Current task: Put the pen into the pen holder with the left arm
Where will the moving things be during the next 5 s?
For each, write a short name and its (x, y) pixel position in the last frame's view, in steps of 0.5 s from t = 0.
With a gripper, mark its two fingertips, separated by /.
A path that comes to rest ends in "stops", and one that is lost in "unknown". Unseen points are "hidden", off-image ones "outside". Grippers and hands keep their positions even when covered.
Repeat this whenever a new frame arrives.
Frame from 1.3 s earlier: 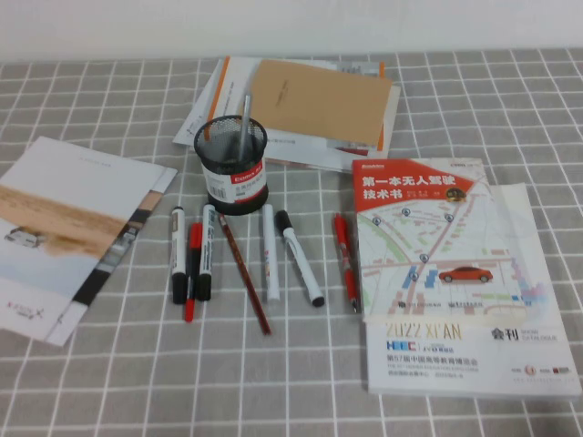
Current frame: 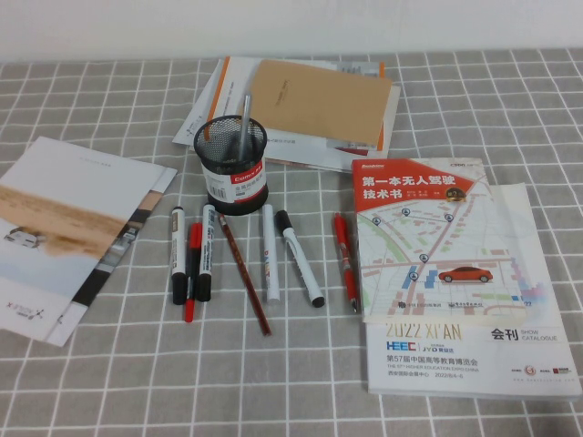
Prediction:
white marker with black cap: (179, 256) (179, 256) (179, 256) (179, 256) (179, 256) (173, 257) (161, 243) (133, 173) (144, 93) (226, 74) (244, 113)
robot's left gripper: outside outside (63, 298)/(63, 298) (141, 262)/(141, 262) (163, 243)/(184, 244) (168, 250)/(188, 251) (168, 254)/(178, 255) (129, 170)/(140, 171) (132, 62)/(144, 62) (226, 67)/(235, 69) (245, 106)/(253, 108)

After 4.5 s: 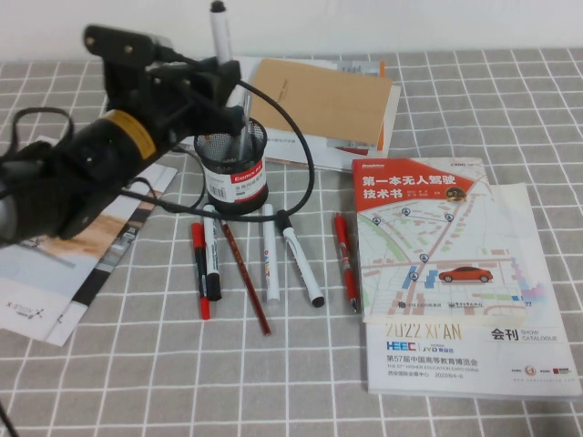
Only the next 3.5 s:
white marker with black cap: (226, 74) (244, 113) (244, 140) (229, 145) stops
slim silver-grey pen: (242, 144) hidden hidden (220, 146) stops
robot's left gripper: (226, 67)/(235, 69) (245, 106)/(253, 108) (240, 122)/(258, 129) (186, 36)/(191, 37) (11, 94)/(12, 94) outside outside outside

